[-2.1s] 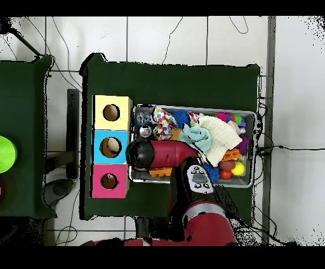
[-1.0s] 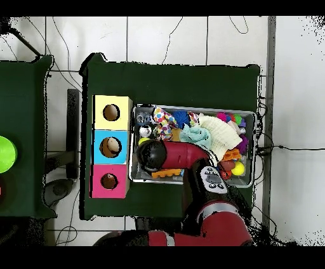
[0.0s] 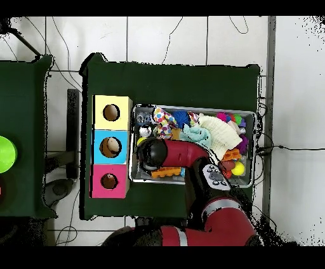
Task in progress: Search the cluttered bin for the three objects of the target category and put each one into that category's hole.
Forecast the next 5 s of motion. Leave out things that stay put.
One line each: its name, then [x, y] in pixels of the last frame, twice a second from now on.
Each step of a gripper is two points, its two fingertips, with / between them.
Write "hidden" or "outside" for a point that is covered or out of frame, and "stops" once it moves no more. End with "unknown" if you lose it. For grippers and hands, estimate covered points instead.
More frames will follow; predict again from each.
gripper: [147, 154]/[156, 155] [146, 155]/[155, 156] [143, 156]/[152, 157] [143, 156]/[152, 157] [147, 158]/[147, 158] [147, 158]/[147, 158] [144, 157]/[150, 158] [142, 160]/[151, 161] [141, 162]/[150, 163] [142, 163]/[150, 164] [145, 166]/[145, 166]

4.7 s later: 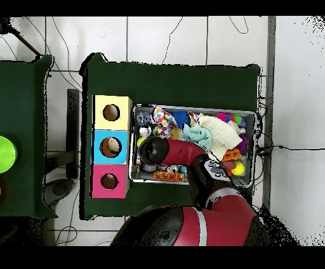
orange toy brick: [169, 177] [167, 176] [166, 176] [158, 174] [153, 173] [153, 173] [153, 173] [153, 173] [153, 173] [153, 173] hidden
gripper: [142, 164]/[150, 165] [145, 167]/[145, 167] [145, 168]/[145, 168] [150, 153]/[150, 153] [152, 150]/[152, 150] [152, 146]/[153, 146] [150, 145]/[151, 145] [149, 144]/[150, 144] [143, 142]/[144, 142] [132, 148]/[132, 148] [123, 159]/[124, 159]

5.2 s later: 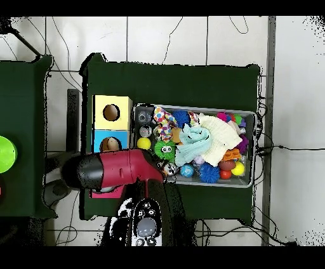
gripper: [121, 168]/[121, 168] [120, 180]/[121, 180] [113, 187]/[113, 187] [110, 186]/[110, 186] [112, 186]/[112, 186] [112, 186]/[112, 186] [112, 185]/[113, 185] [113, 182]/[114, 182] [113, 177]/[115, 177] [110, 177]/[117, 178] [110, 177]/[117, 177]

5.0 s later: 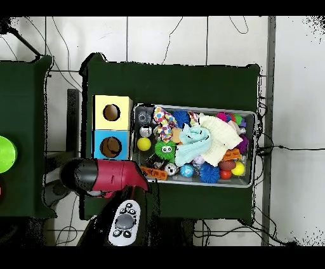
gripper: [110, 177]/[117, 178] [114, 176]/[114, 176] [115, 175]/[115, 175] [117, 168]/[117, 168] [135, 150]/[135, 150] [176, 140]/[176, 140] [203, 140]/[203, 140] [211, 141]/[211, 141] [212, 134]/[221, 138] [217, 133]/[227, 137] [212, 140]/[221, 143]

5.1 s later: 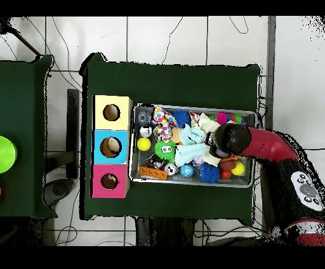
cream cloth: [216, 139] [213, 141] [210, 140] [204, 137] [191, 136] [175, 139] [165, 142] [160, 145] stops
light blue cloth: [192, 145] [191, 146] [190, 146] [187, 145] [182, 146] [176, 149] [171, 151] [168, 152] stops
gripper: [210, 143]/[220, 145] [214, 147]/[214, 147] [213, 146]/[213, 146] [202, 142]/[202, 142] [183, 141]/[183, 141] [164, 145]/[164, 145] [149, 147]/[149, 147] [145, 147]/[145, 147] [142, 147]/[152, 146] [141, 143]/[151, 143] [146, 139]/[157, 140]

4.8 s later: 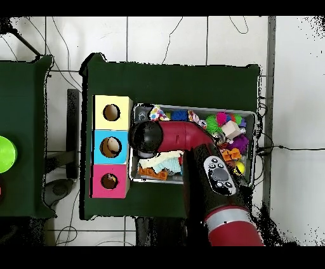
gripper: [142, 141]/[152, 142] [152, 137]/[162, 139] [164, 137]/[175, 139] [175, 140]/[185, 142] [189, 137]/[198, 140] [199, 134]/[208, 137] [204, 132]/[213, 134] [211, 129]/[220, 130] [210, 132]/[220, 133] [203, 131]/[212, 131] [193, 131]/[202, 132]

